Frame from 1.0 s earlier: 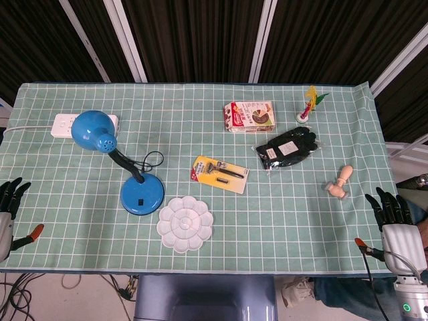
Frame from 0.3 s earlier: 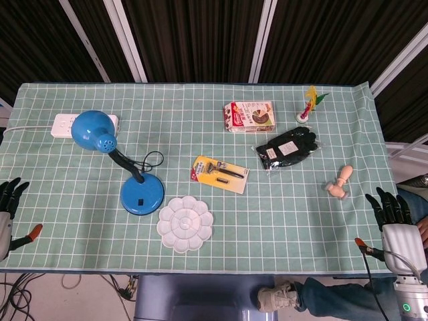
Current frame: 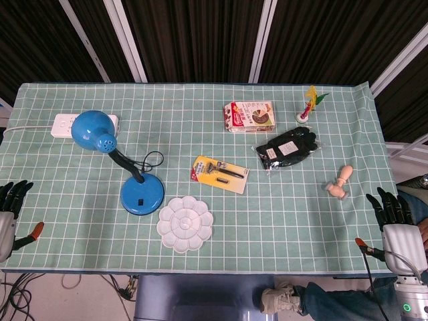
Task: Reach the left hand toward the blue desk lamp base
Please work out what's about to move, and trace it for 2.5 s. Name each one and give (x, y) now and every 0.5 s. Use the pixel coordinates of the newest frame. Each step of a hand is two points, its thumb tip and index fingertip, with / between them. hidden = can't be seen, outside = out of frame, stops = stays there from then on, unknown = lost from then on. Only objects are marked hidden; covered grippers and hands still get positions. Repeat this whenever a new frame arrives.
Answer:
left robot hand: (43, 223)/(33, 183) (62, 210)/(70, 183) (109, 213)/(124, 194) (122, 216)/(136, 198) (125, 217)/(139, 201) (128, 218)/(140, 202)

